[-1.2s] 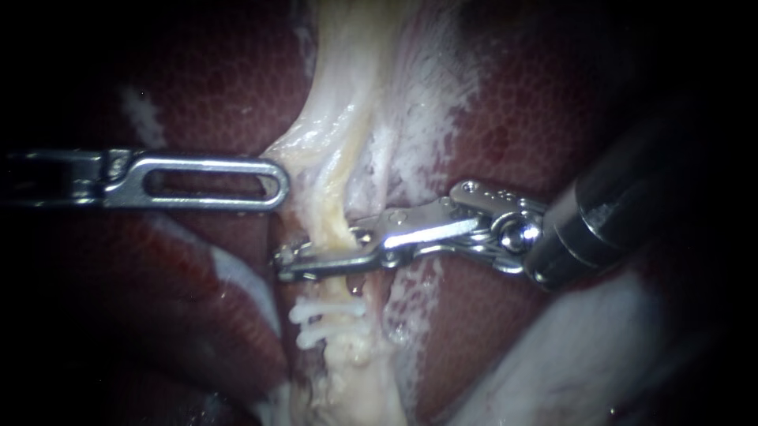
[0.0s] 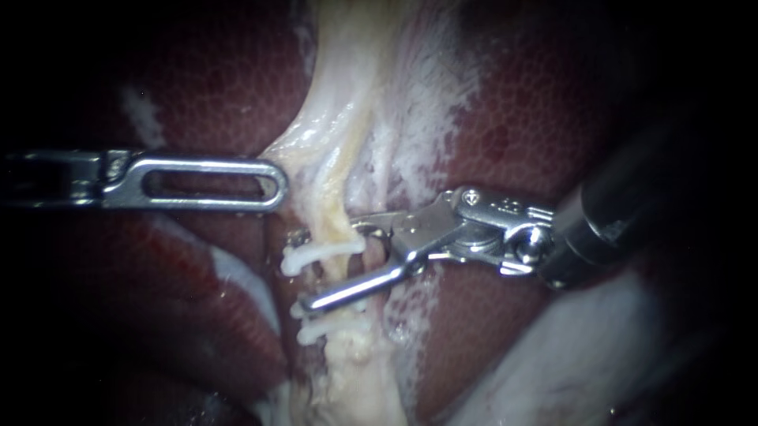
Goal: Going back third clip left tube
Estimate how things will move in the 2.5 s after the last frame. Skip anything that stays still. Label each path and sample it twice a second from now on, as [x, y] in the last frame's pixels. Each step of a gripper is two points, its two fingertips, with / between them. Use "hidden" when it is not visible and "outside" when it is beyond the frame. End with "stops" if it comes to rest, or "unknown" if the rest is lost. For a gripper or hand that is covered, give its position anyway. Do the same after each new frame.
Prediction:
white surgical clip: [321, 253] [321, 252] [320, 256] [322, 257] [333, 257] [343, 258]
pale yellowish duct tissue: [332, 213] [332, 213] [332, 213] [333, 213] [342, 214] [351, 215]
left gripper: [287, 187]/[282, 181] [287, 187]/[282, 181] [286, 187]/[281, 181] [286, 187]/[282, 181] [302, 192]/[297, 186] [317, 196]/[311, 191]
right gripper: [290, 238]/[302, 306] [300, 234]/[318, 303] [374, 226]/[394, 302] [441, 209]/[459, 288] [457, 204]/[473, 283] [459, 204]/[476, 282]

